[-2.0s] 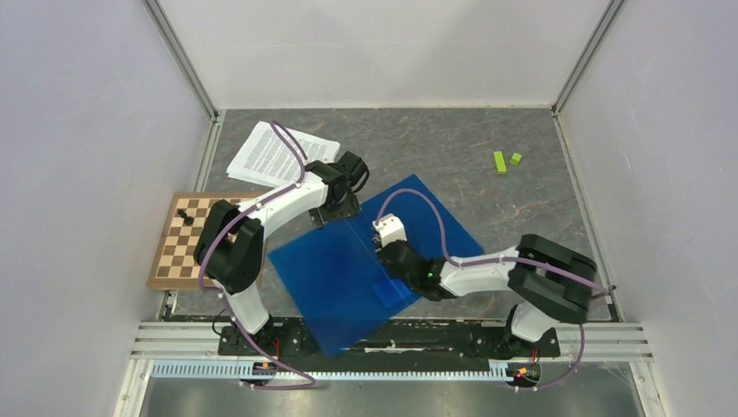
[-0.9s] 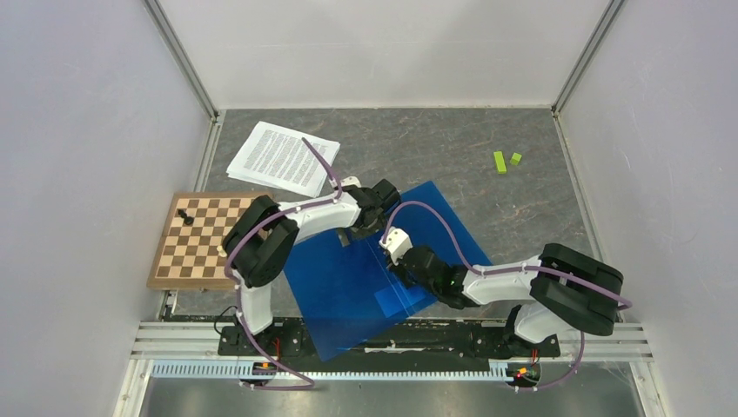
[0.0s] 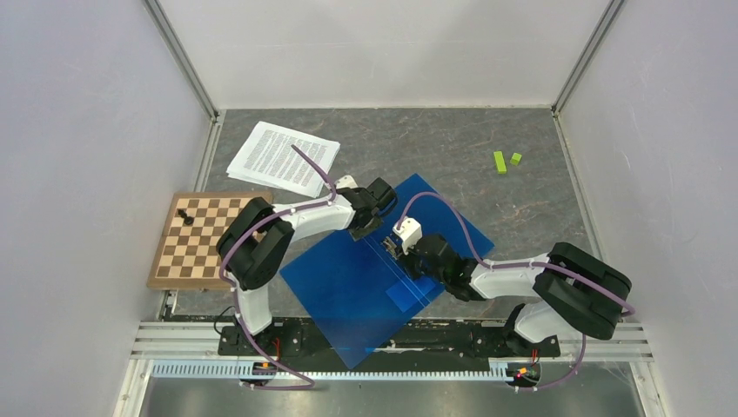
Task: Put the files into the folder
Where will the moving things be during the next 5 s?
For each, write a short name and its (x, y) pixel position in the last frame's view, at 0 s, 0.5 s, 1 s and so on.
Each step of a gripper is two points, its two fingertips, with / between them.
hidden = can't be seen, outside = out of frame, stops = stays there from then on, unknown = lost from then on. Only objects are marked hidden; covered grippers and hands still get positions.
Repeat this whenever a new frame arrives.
robot's left gripper: (361, 233)/(373, 226) (375, 246)/(384, 240) (382, 244)/(384, 243) (385, 245)/(387, 244) (385, 246)/(387, 244) (385, 247)/(387, 245) (388, 244)/(390, 242) (391, 239)/(393, 238) (391, 240)/(393, 239) (386, 250)/(387, 249) (386, 251)/(387, 250)
robot's right gripper: (396, 261)/(399, 258) (396, 261)/(399, 258) (396, 261)/(399, 258) (399, 255)/(409, 248) (404, 259)/(410, 256) (407, 264)/(411, 262) (408, 262)/(411, 261) (410, 257)/(414, 257) (410, 257)/(417, 255) (410, 262)/(416, 260) (404, 267)/(409, 265)

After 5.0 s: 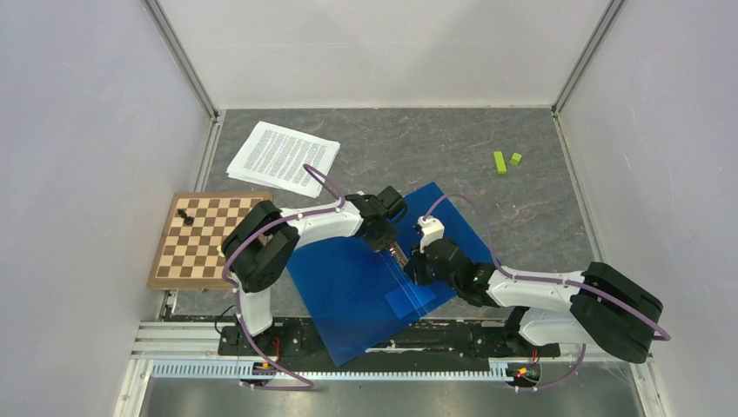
robot's right gripper: (404, 268)/(408, 266) (404, 270)/(407, 269) (406, 269)/(408, 268) (408, 268)/(410, 268) (409, 268)/(411, 267) (409, 266)/(411, 265) (409, 264)/(414, 263) (416, 260)/(421, 258) (402, 265)/(405, 263) stops

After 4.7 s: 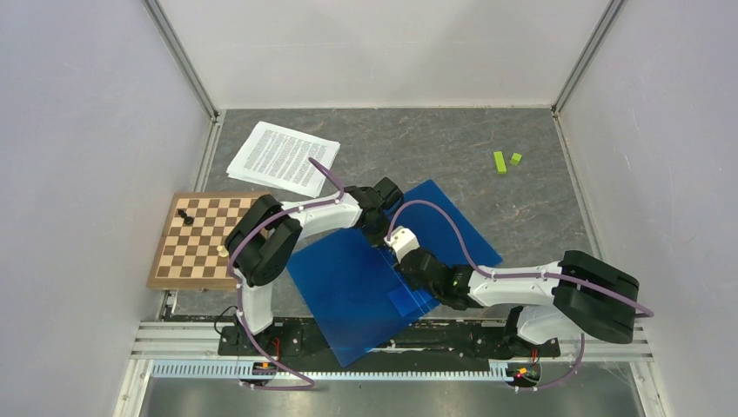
open blue folder: (391, 264) (391, 264) (391, 264) (391, 262) (392, 260) (392, 260) (391, 261) (383, 247) (381, 240) stops
robot's left gripper: (386, 249)/(387, 249) (386, 249)/(387, 248) (385, 249)/(387, 248) (385, 249)/(386, 248) (385, 248)/(386, 247) (385, 248)/(386, 247) (384, 247)/(386, 246) (386, 226)/(388, 225) (379, 207)/(391, 205) (340, 185)/(354, 181) (329, 193)/(343, 189)
robot's right gripper: (403, 268)/(405, 266) (404, 268)/(405, 267) (405, 268)/(406, 267) (405, 267)/(406, 267) (411, 263)/(411, 263) (415, 265)/(416, 265) (426, 267)/(429, 265) (410, 252)/(416, 250) (388, 255)/(393, 252) (376, 233)/(380, 231) (375, 211)/(379, 210)

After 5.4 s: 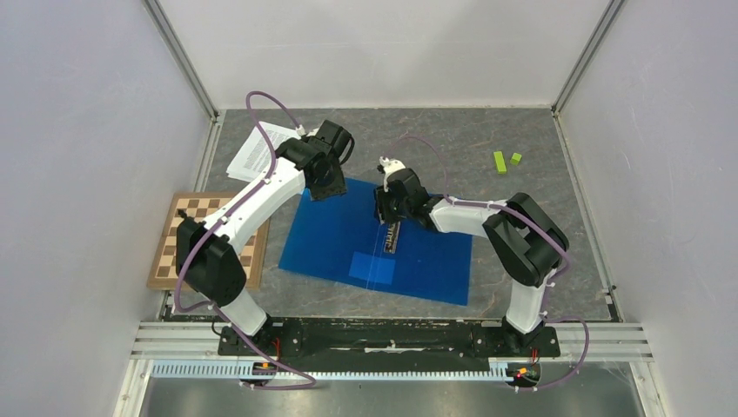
open blue folder: (379, 238) (378, 238) (379, 238) (385, 238) (411, 243) (420, 243) stops
robot's left gripper: (325, 197)/(339, 193) (323, 197)/(337, 193) (322, 202)/(336, 198) (322, 204)/(336, 200) (324, 206)/(337, 203) (328, 207)/(341, 203) (300, 185)/(317, 174) (277, 173)/(288, 159) (276, 163)/(285, 149) (281, 175)/(288, 162) (282, 178)/(290, 166)
robot's right gripper: (375, 214)/(385, 210) (388, 213)/(404, 209) (392, 227)/(404, 225) (395, 227)/(398, 226) (422, 233)/(424, 233) (429, 232)/(439, 231) (376, 190)/(404, 181) (325, 154)/(347, 143) (331, 132)/(352, 130) (317, 140)/(336, 141) (323, 138)/(344, 140)

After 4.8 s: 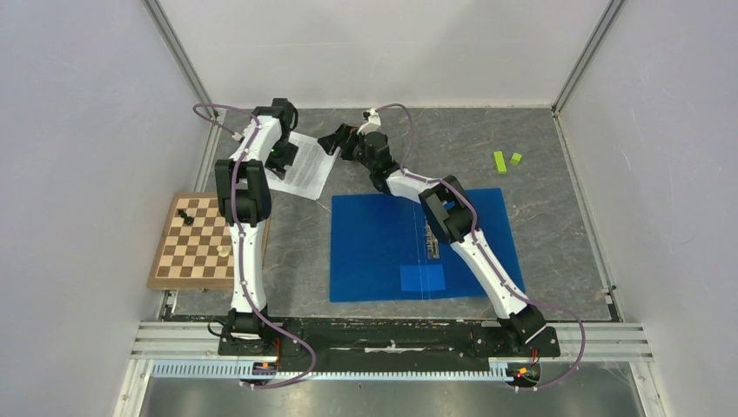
white printed paper sheets: (286, 160) (290, 160) (307, 163) (324, 165) (334, 168) (336, 166) (332, 163) (333, 165) (339, 168) stops
robot's left gripper: (281, 178)/(289, 165) (283, 178)/(292, 166) (298, 176)/(309, 166) (314, 177)/(328, 170) (320, 177)/(335, 173) stops
robot's right gripper: (320, 140)/(339, 142) (326, 141)/(349, 141) (331, 153)/(354, 151) (347, 167)/(369, 164) (367, 169)/(391, 169) (348, 165)/(371, 165) (340, 160)/(357, 166) (332, 166)/(343, 178) (340, 176)/(354, 185) (350, 164)/(361, 171) (355, 171)/(356, 172)

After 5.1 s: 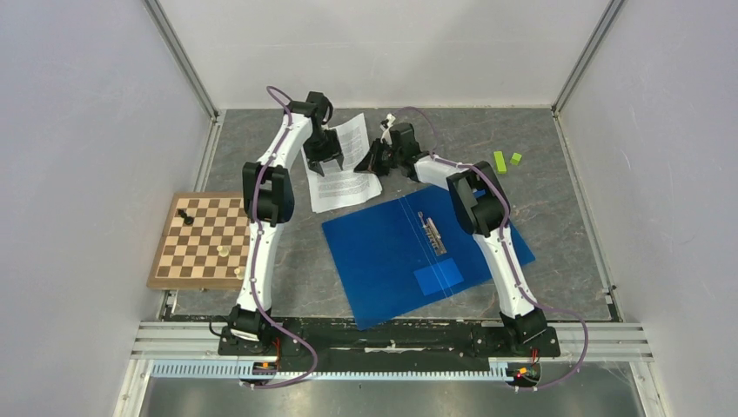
open blue folder: (423, 244) (423, 244) (423, 244) (423, 244) (423, 244) (423, 244) (415, 244) (393, 244) (385, 244) stops
white printed paper sheets: (340, 165) (376, 140) (417, 115) (465, 110) (464, 122) (460, 128) (457, 133) (445, 143) (441, 145) (438, 142) (424, 120)
robot's left gripper: (325, 174)/(342, 168) (326, 161)/(345, 152) (354, 203)/(372, 194) (395, 226)/(411, 219) (409, 222)/(423, 216) (415, 218)/(425, 213) (414, 213)/(416, 212) (392, 214)/(394, 213) (382, 214)/(393, 212) (363, 191)/(385, 186) (367, 140)/(379, 133)
robot's right gripper: (356, 170)/(356, 170) (362, 140)/(362, 140) (411, 114)/(411, 114) (464, 125)/(465, 125) (465, 142)/(466, 142) (464, 146)/(464, 146) (462, 147)/(463, 147) (449, 160)/(449, 160) (446, 159)/(446, 159) (443, 160)/(444, 160) (419, 132)/(420, 132)

